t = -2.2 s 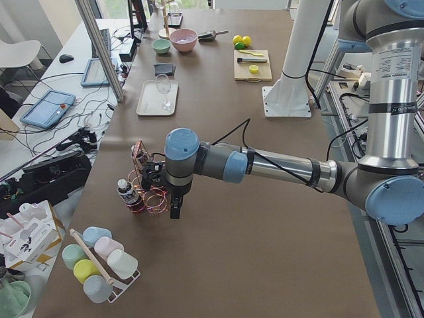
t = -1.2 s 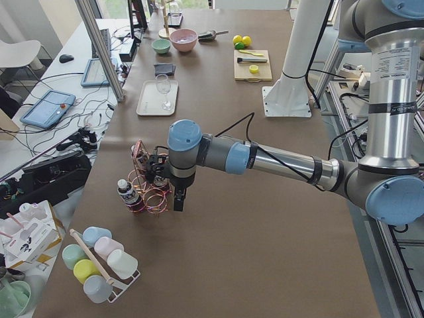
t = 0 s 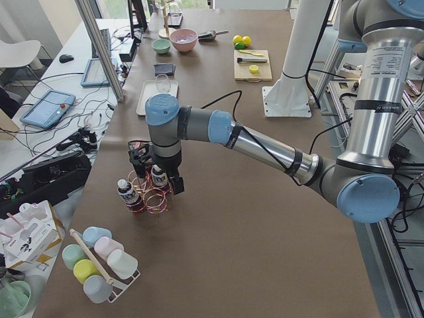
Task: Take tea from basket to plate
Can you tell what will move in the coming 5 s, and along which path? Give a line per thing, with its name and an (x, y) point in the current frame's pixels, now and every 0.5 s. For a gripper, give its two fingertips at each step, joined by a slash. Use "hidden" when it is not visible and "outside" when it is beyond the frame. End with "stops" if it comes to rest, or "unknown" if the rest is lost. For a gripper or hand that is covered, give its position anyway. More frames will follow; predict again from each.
copper wire basket: (150, 183) (150, 183) (150, 183) (150, 183) (150, 183) (150, 183) (150, 183) (150, 183) (150, 182) (152, 180) (157, 174)
tea bottle with white cap: (131, 196) (131, 196) (131, 196) (131, 196) (131, 196) (131, 196) (131, 196) (131, 196) (131, 196) (133, 194) (141, 190)
tea bottle with white cap: (160, 178) (160, 178) (160, 178) (160, 178) (160, 178) (160, 178) (160, 178) (160, 178) (160, 178) (161, 175) (165, 168)
robot's left gripper: (177, 194)/(168, 173) (164, 176)/(144, 163) (157, 164)/(133, 156) (148, 163)/(124, 157) (138, 158)/(113, 155) (142, 156)/(117, 156) (145, 157)/(123, 157) (141, 158)/(129, 158) (141, 155)/(131, 155) (140, 154)/(134, 153) (145, 140)/(139, 140)

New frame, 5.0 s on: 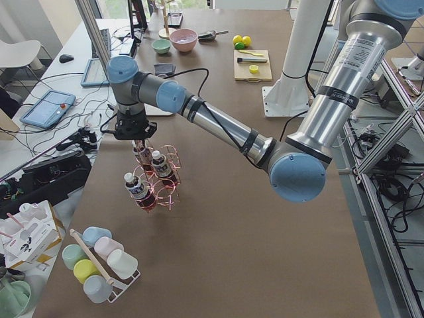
copper wire basket: (156, 176) (167, 148) (177, 121) (188, 95) (196, 95) (204, 94) (211, 94) stops
tea bottle with white cap: (145, 157) (156, 131) (167, 106) (178, 81) (186, 82) (194, 82) (202, 82) stops
tea bottle with white cap: (140, 191) (152, 163) (163, 135) (174, 107) (184, 106) (193, 104) (202, 103) stops
tea bottle with white cap: (164, 169) (174, 143) (184, 117) (194, 92) (203, 91) (211, 90) (218, 89) stops
robot's left gripper: (144, 142)/(138, 142) (156, 106)/(150, 106) (165, 79)/(160, 79) (181, 62)/(176, 62) (193, 56)/(188, 56) (207, 60)/(203, 61) (208, 61)/(203, 61) (205, 62)/(201, 63) (205, 62)/(201, 63) (208, 61)/(203, 61) (209, 59)/(204, 60)
robot's right gripper: (209, 6)/(209, 1) (209, 6)/(209, 1) (209, 6)/(209, 0) (209, 6)/(209, 0) (209, 6)/(209, 0) (210, 6)/(210, 1) (210, 6)/(210, 1) (210, 6)/(208, 0) (210, 4)/outside (208, 5)/outside (206, 8)/(198, 2)

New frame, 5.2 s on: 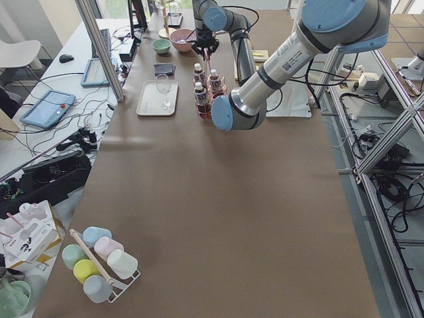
robot's right gripper: (207, 11)/(198, 6) (210, 23)/(201, 19) (210, 30)/(200, 28) (206, 38)/(195, 35) (207, 50)/(195, 47) (208, 60)/(195, 56) (208, 64)/(195, 60) (208, 68)/(195, 65) (208, 70)/(197, 67) stops

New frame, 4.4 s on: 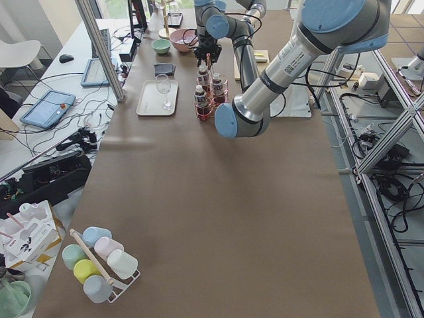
tea bottle with white cap: (203, 82) (203, 82) (204, 82) (205, 82) (204, 78) (204, 74) (200, 68) (194, 61) (187, 52) (173, 53) (160, 55)
robot's right gripper: (207, 71)/(198, 68) (206, 72)/(198, 69) (205, 72)/(199, 70) (205, 71)/(200, 70) (206, 69)/(202, 67) (205, 63)/(200, 62) (200, 56)/(195, 55) (194, 46)/(189, 45) (186, 36)/(181, 35) (169, 34)/(165, 32) (155, 39)/(151, 37)

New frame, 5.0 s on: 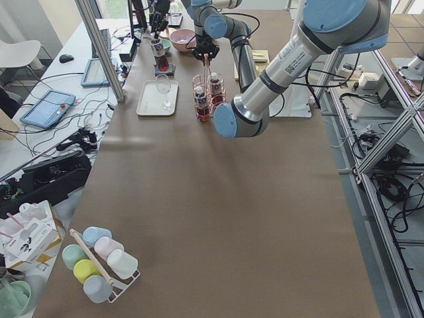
copper wire basket: (209, 95) (199, 104) (190, 113) (179, 134) (168, 163) (157, 192) (148, 198) (140, 201) (141, 198) stops
tea bottle with white cap: (160, 54) (157, 63) (155, 71) (154, 75) stops
tea bottle with white cap: (201, 103) (190, 115) (179, 126) (166, 148) (150, 178) (134, 207) (127, 214) (121, 219) (121, 214) stops
tea bottle with white cap: (216, 91) (206, 99) (197, 107) (186, 128) (175, 157) (164, 186) (155, 192) (147, 195) (148, 192) stops
robot's left gripper: (209, 65)/(205, 66) (195, 66)/(191, 66) (183, 77)/(178, 78) (174, 103)/(168, 103) (164, 134)/(158, 134) (148, 161)/(142, 161) (133, 174)/(127, 174) (128, 176)/(122, 176) (128, 172)/(123, 173) (136, 169)/(123, 169) (145, 167)/(122, 164)
robot's right gripper: (155, 39)/(152, 37) (149, 47)/(146, 45) (150, 59)/(147, 57) (151, 62)/(149, 60) (153, 62)/(150, 60) (153, 63)/(150, 60) (154, 64)/(151, 61) (155, 64)/(152, 62) (156, 64)/(151, 60) (159, 62)/(151, 56) (165, 52)/(157, 46)

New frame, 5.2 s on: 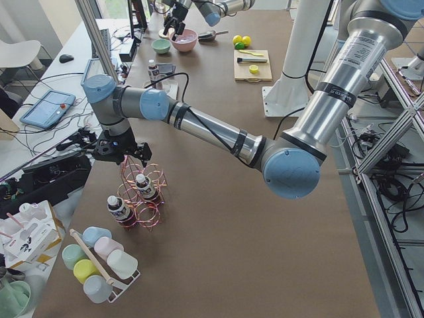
robot's left gripper: (145, 166)/(121, 164) (148, 155)/(124, 152) (173, 153)/(149, 147) (195, 180)/(176, 168) (207, 211)/(192, 193) (207, 226)/(194, 206) (201, 237)/(192, 215) (198, 237)/(195, 213) (201, 231)/(200, 207) (207, 227)/(205, 202) (210, 230)/(210, 205)
robot's right gripper: (172, 42)/(164, 36) (182, 23)/(175, 19) (197, 20)/(191, 16) (200, 16)/(198, 11) (206, 9)/(204, 3) (207, 6)/(206, 0) stops

